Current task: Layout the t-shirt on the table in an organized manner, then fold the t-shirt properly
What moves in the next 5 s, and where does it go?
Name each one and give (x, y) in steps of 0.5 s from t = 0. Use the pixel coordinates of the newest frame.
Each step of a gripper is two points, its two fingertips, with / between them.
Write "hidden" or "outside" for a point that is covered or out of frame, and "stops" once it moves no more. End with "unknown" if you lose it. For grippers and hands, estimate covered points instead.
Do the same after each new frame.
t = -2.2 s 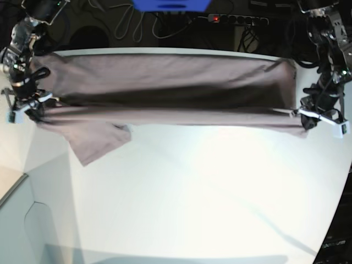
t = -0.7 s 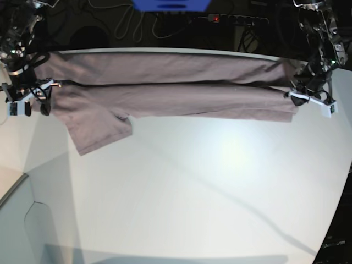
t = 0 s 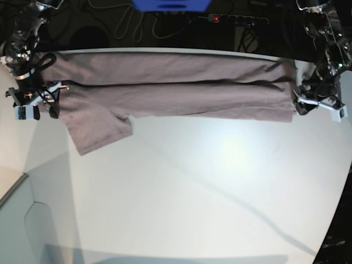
robot's left gripper: (312, 105)/(300, 112) (304, 109)/(296, 115) (293, 108)/(288, 112) (293, 116)/(292, 117) (295, 114)/(289, 117) (291, 115)/(290, 115) (291, 111)/(290, 112) (293, 109)/(286, 113) (292, 111)/(286, 115) (294, 111)/(288, 115) (292, 107)/(286, 111)
robot's right gripper: (56, 116)/(40, 117) (56, 117)/(40, 118) (57, 119)/(41, 120) (56, 118)/(40, 119) (56, 119)/(40, 119) (56, 122)/(40, 123) stops

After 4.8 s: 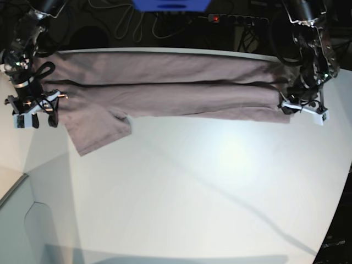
mauve t-shirt: (158, 92) (158, 92) (158, 92) (159, 92) (161, 93) (162, 94) (163, 98) (164, 102) (165, 113) (164, 117) (164, 116)
robot's left gripper: (292, 107)/(286, 111) (289, 113)/(288, 113) (294, 123)/(293, 123) (295, 131)/(294, 131) (295, 136)/(295, 136) (294, 140)/(293, 140) (294, 142)/(293, 143) (295, 151)/(294, 152) (297, 171)/(297, 172) (294, 174)/(293, 174) (295, 174)/(294, 174)
robot's right gripper: (55, 125)/(39, 126) (55, 126)/(39, 127) (69, 143)/(54, 145) (91, 147)/(77, 151) (76, 156)/(62, 158) (83, 151)/(68, 151) (82, 152)/(81, 152) (74, 169)/(73, 169) (22, 224)/(22, 224) (53, 198)/(52, 198) (52, 188)/(51, 188)

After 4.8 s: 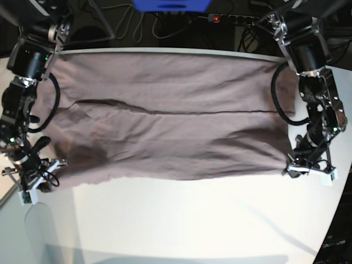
mauve t-shirt: (163, 117) (164, 114) (163, 106) (164, 96) (162, 93) (161, 91) stops
robot's left gripper: (294, 174)/(293, 174) (294, 168)/(293, 169) (294, 150)/(294, 150) (303, 136)/(303, 136) (299, 116)/(299, 116) (293, 113)/(292, 113) (298, 108)/(297, 108) (298, 107)/(298, 108) (298, 106)/(297, 106) (297, 103)/(297, 104) (297, 100)/(297, 101)
robot's right gripper: (50, 190)/(49, 190) (54, 178)/(53, 178) (57, 151)/(56, 151) (46, 116)/(45, 117) (41, 95)/(40, 95) (53, 78)/(52, 78) (58, 65)/(57, 65) (59, 59)/(58, 59) (65, 52)/(63, 52) (65, 52)/(63, 53) (66, 66)/(65, 66)

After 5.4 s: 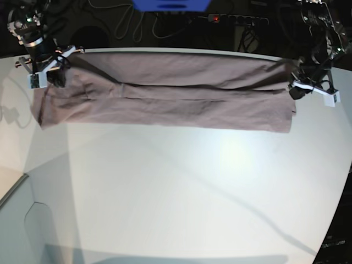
mauve t-shirt: (161, 91) (161, 91) (161, 91) (161, 91) (161, 91) (161, 91) (161, 91) (165, 92) (169, 92) (170, 93) (167, 93)
robot's left gripper: (296, 96)/(295, 97) (296, 97)/(295, 97) (296, 97)/(295, 98) (300, 89)/(287, 98) (295, 91)/(287, 97) (291, 96)/(290, 97) (292, 97)/(291, 98) (296, 106)/(295, 107) (305, 107)/(304, 108) (309, 111)/(308, 112) (274, 115)/(273, 116)
robot's right gripper: (62, 84)/(61, 84) (50, 98)/(49, 98) (54, 95)/(53, 95) (54, 93)/(53, 93) (54, 92)/(53, 92) (54, 92)/(53, 92) (54, 92)/(53, 92) (61, 86)/(60, 86) (69, 85)/(68, 85) (74, 84)/(73, 84) (74, 84)/(73, 84)

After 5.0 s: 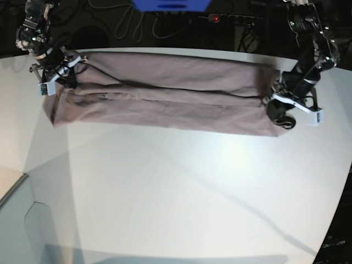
mauve t-shirt: (167, 93) (157, 92) (150, 92) (143, 91) (141, 91) stops
robot's left gripper: (274, 115)/(273, 116) (240, 115)/(238, 116) (207, 112)/(205, 112) (162, 105)/(160, 105) (154, 102)/(152, 101) (146, 103)/(143, 102) (146, 111)/(130, 103) (227, 123)/(211, 121) (273, 117)/(260, 119) stops
robot's right gripper: (74, 84)/(73, 84) (74, 84)/(73, 84) (74, 84)/(73, 84) (74, 84)/(73, 85) (74, 84)/(73, 85) (74, 84)/(73, 85) (74, 84)/(73, 85) (74, 84)/(73, 84) (69, 89)/(60, 90) (58, 93)/(43, 92) (64, 88)/(49, 87)

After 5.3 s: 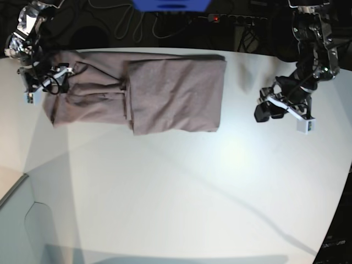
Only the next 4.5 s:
mauve t-shirt: (139, 91) (140, 92) (139, 91) (141, 92) (157, 93) (172, 94) (178, 95) (179, 96) (183, 97) (184, 98)
robot's left gripper: (273, 117)/(259, 119) (274, 117)/(260, 119) (273, 115)/(260, 117) (273, 114)/(260, 116) (272, 106)/(259, 108) (271, 99)/(258, 102) (255, 102)/(244, 104) (234, 108)/(234, 108) (228, 112)/(228, 112) (229, 112)/(229, 112)
robot's right gripper: (67, 90)/(53, 89) (72, 92)/(66, 92) (67, 92)/(66, 92) (71, 99)/(69, 99) (121, 106)/(119, 107) (174, 103)/(172, 105) (175, 106)/(174, 108) (177, 112)/(175, 114) (211, 116)/(210, 118) (214, 110)/(212, 112)

